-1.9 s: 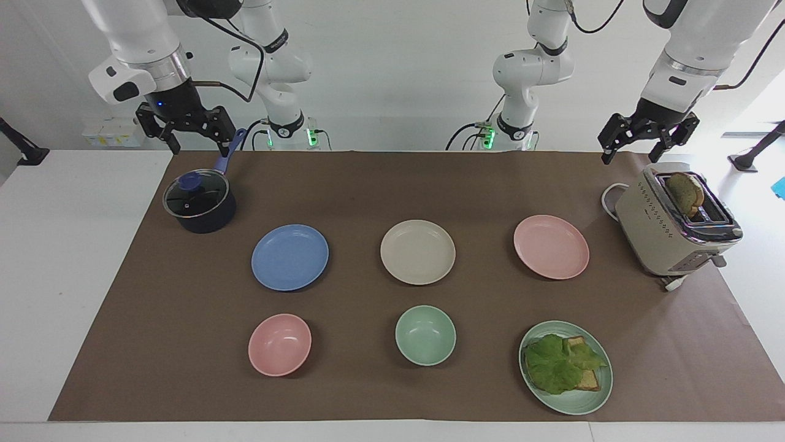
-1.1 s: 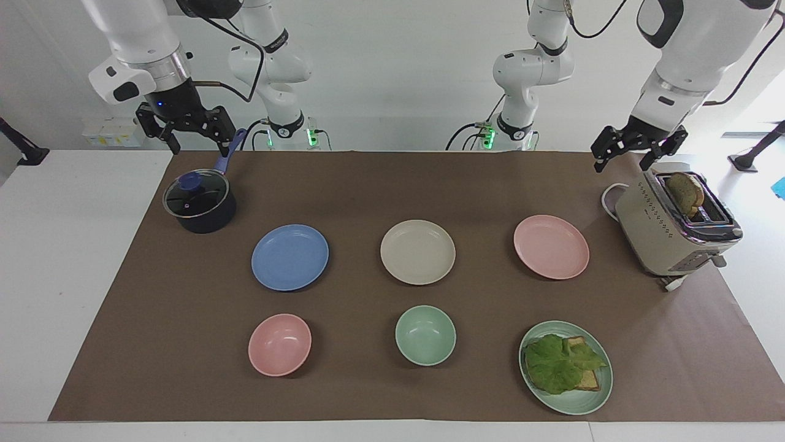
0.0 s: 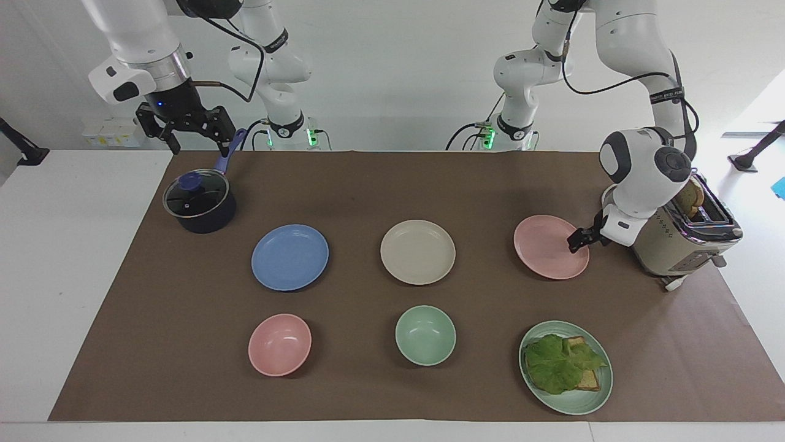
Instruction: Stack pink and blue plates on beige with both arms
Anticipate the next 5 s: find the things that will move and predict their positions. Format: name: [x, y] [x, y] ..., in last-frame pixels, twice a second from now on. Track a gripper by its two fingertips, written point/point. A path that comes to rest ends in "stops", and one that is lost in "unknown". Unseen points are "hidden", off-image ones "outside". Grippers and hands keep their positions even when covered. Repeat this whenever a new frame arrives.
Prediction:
pink plate: [551, 247] [550, 247] [546, 249] [531, 239] [479, 238] [431, 240] [420, 247] stops
robot's left gripper: [574, 250]/[603, 243] [568, 248]/[590, 240] [576, 237]/[578, 237] [572, 226]/[573, 226] [513, 230]/[515, 230] [454, 232]/[455, 232] [451, 240]/[453, 240] [447, 242]/[464, 239] [524, 246]/[557, 243] [602, 211]/[643, 209] [610, 171]/[655, 171]

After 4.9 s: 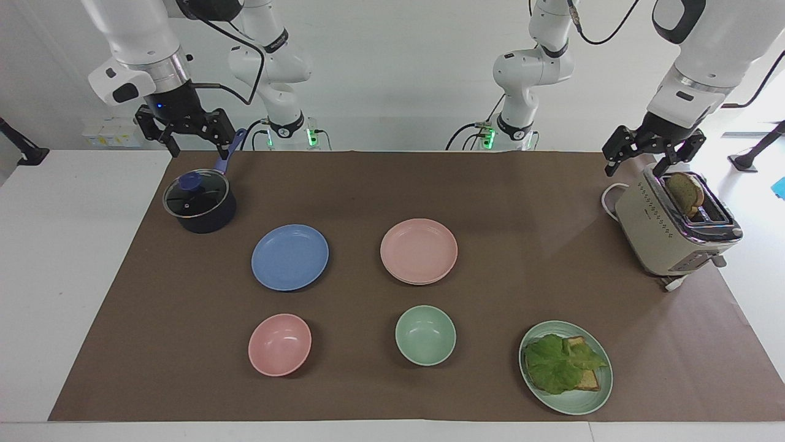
blue plate: [290, 257] [290, 257] [290, 257] [290, 257] [290, 257] [292, 258] [303, 257] [339, 241] [396, 239] [422, 249] [422, 250]
robot's right gripper: [178, 153]/[223, 156] [188, 188]/[232, 190] [215, 244]/[252, 245] [228, 257]/[262, 258] [240, 259]/[269, 258] [257, 260]/[260, 260] [261, 255]/[262, 255] [301, 240]/[302, 240] [358, 238]/[359, 238] [385, 247]/[386, 247] [384, 250]/[386, 250]

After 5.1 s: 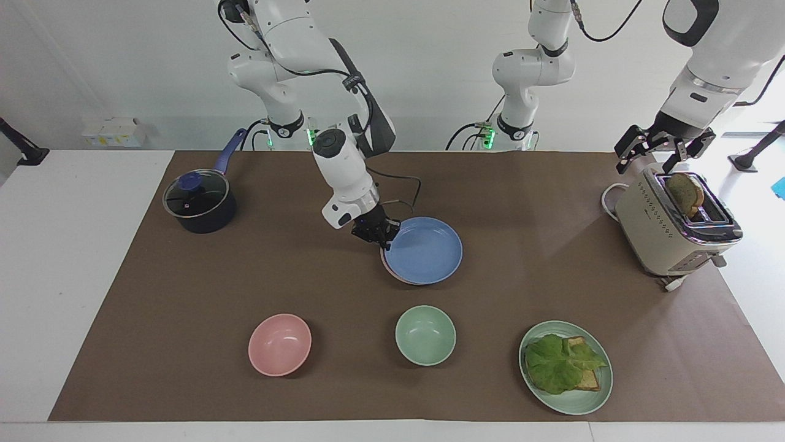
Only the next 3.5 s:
robot's right gripper: [386, 249]/[387, 249] [387, 243]/[391, 243] [382, 236]/[388, 236] [332, 234]/[361, 234] [241, 198]/[276, 204] [190, 159]/[232, 166] [176, 159]/[220, 166] [183, 153]/[227, 158]

